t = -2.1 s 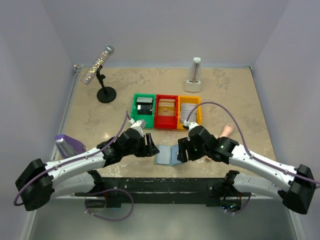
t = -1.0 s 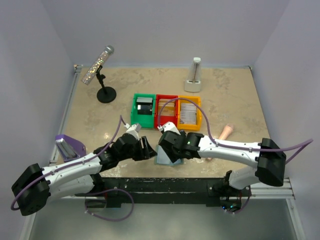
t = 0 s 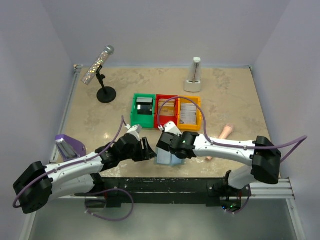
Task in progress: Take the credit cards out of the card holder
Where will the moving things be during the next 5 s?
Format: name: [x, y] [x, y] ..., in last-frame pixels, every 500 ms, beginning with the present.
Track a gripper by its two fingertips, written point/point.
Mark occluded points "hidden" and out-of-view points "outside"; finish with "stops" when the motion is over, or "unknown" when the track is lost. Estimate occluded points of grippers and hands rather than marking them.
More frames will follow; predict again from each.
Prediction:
robot's left gripper: [148, 156]/[156, 155] [149, 155]/[156, 154] [152, 157]/[159, 156] [158, 155]/[165, 155] [161, 156]/[167, 156] [169, 158]/[175, 158] [166, 152]/[172, 153] [157, 157]/[164, 158] [161, 157]/[167, 158] [159, 155]/[166, 155] [163, 157]/[169, 158]

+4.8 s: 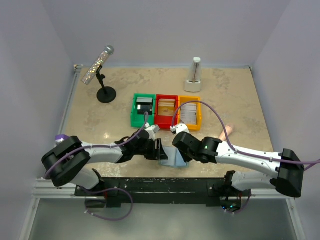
light blue card holder: [174, 157] [177, 157] [178, 157] [178, 158] [178, 158] [174, 158] [169, 157] [163, 156] stops
robot's left gripper: [162, 157]/[168, 158] [167, 158]/[172, 159] [172, 156]/[176, 158] [178, 152]/[182, 154] [173, 150]/[178, 152] [163, 155]/[169, 156] [153, 154]/[159, 156] [148, 157]/[155, 158] [149, 153]/[156, 154] stops
robot's right gripper: [184, 154]/[184, 154] [184, 154]/[184, 154] [184, 154]/[184, 154] [187, 158]/[187, 158] [189, 161]/[189, 161] [190, 164]/[190, 164] [178, 160]/[178, 160] [172, 157]/[172, 157] [174, 161]/[174, 161] stops

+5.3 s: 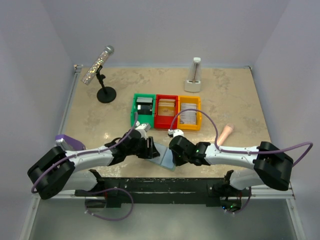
light blue card holder: [163, 156] [163, 156] [164, 157] [165, 157] [166, 157] [166, 157] [167, 157] [169, 157] [171, 157] [173, 158] [174, 158]
gold credit card: hidden hidden hidden [160, 156] [162, 156] hidden hidden hidden hidden hidden [172, 157]
robot's left gripper: [153, 153]/[159, 154] [162, 156]/[167, 157] [165, 154]/[170, 157] [170, 156]/[174, 158] [176, 154]/[180, 157] [174, 155]/[178, 158] [156, 155]/[165, 157] [158, 157]/[166, 158] [163, 157]/[169, 159] [168, 157]/[173, 160] [178, 156]/[183, 160]
robot's right gripper: [174, 161]/[174, 161] [174, 161]/[174, 161] [178, 156]/[178, 156] [179, 153]/[179, 153] stops

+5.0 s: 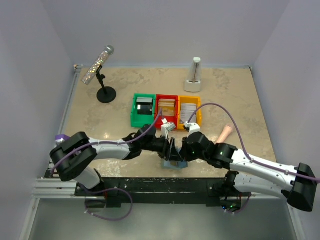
gold credit card: [172, 157] [166, 157] stops
robot's left gripper: [178, 156]/[183, 160] [178, 158]/[183, 161] [179, 157]/[184, 160] [171, 154]/[177, 157] [164, 156]/[170, 157] [161, 157]/[167, 158] [157, 156]/[163, 157] [159, 155]/[165, 157] [160, 158]/[164, 159] stops
robot's right gripper: [180, 154]/[180, 154] [183, 157]/[183, 157] [184, 155]/[188, 154] [181, 158]/[181, 158] [180, 161]/[180, 161] [179, 158]/[179, 158] [182, 156]/[182, 156] [171, 154]/[177, 152] [167, 156]/[171, 156] stops

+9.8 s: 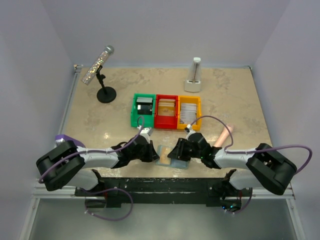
robot's right gripper: [167, 156]/[171, 157] [169, 156]/[172, 157] [170, 155]/[172, 156] [170, 156]/[172, 156] [172, 155]/[172, 155] [172, 155]/[172, 155] stops

